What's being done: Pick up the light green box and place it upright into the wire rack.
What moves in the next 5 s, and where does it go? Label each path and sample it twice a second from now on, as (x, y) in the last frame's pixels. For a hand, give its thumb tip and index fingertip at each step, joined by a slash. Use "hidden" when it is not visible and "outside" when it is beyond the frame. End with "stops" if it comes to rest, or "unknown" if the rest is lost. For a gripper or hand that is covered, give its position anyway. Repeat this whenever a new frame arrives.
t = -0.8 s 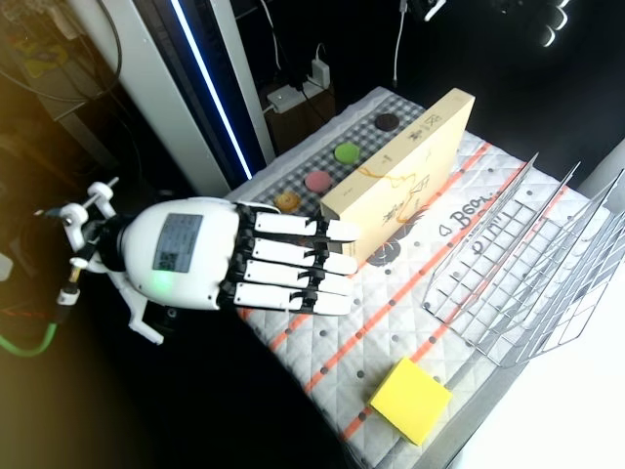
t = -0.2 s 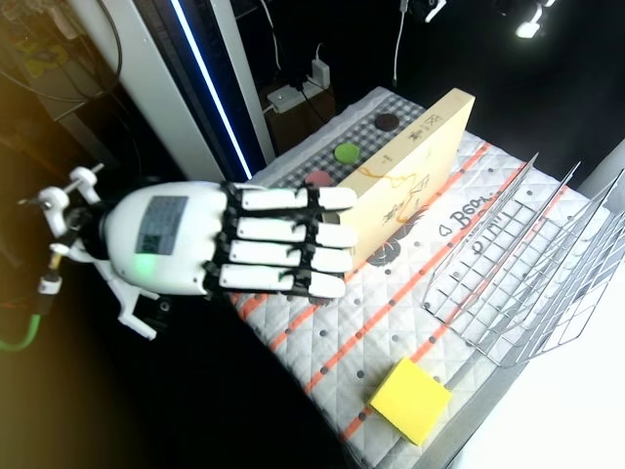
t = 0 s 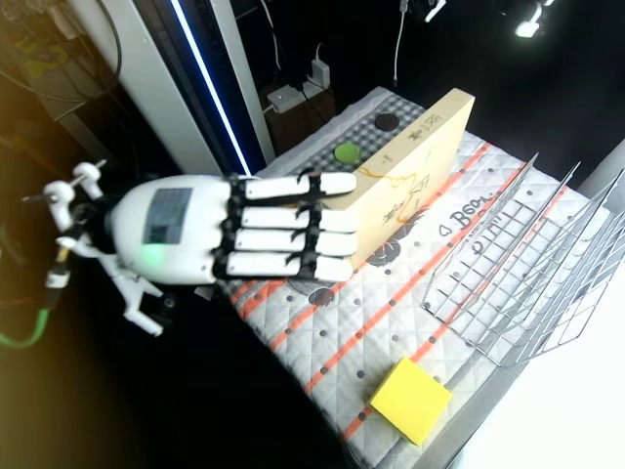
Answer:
pale cream-green flat box: (395, 180) (395, 180) (395, 180) (395, 180) (395, 180) (394, 179) (393, 178) (402, 174) (447, 157) (479, 153) (491, 170)
left white robot hand: (271, 192)/(355, 183) (339, 166)/(413, 148) (359, 156)/(429, 139) (377, 143)/(449, 119) (382, 160)/(461, 150) (380, 161)/(446, 162) (378, 161)/(432, 173) (386, 156)/(433, 177) (432, 129)/(497, 152) (465, 121)/(537, 144) (479, 142)/(541, 160)
right white robot hand: (500, 10)/(520, 34) (495, 14)/(523, 42) (493, 21)/(517, 55) (491, 27)/(515, 63) (491, 27)/(514, 63) (491, 28)/(514, 64) (491, 29)/(514, 65) (490, 29)/(514, 65) outside outside outside

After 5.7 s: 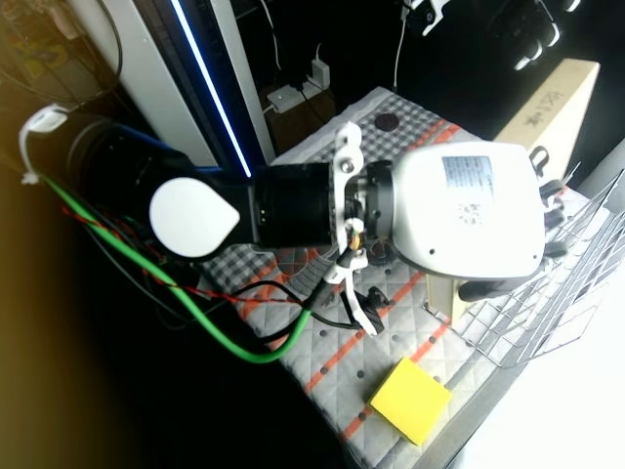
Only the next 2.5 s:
pale cream-green flat box: (509, 193) (511, 197) (511, 205) (506, 224) stops
left white robot hand: (498, 171)/(547, 184) (503, 174)/(548, 186) (509, 176)/(561, 191) (507, 175)/(614, 189) (455, 160)/(582, 133) (344, 156)/(416, 130)
right white robot hand: (492, 31)/(517, 68) (492, 32)/(516, 69) (492, 33)/(515, 70) (491, 33)/(514, 70) (492, 28)/(515, 61) (496, 8)/(520, 26)

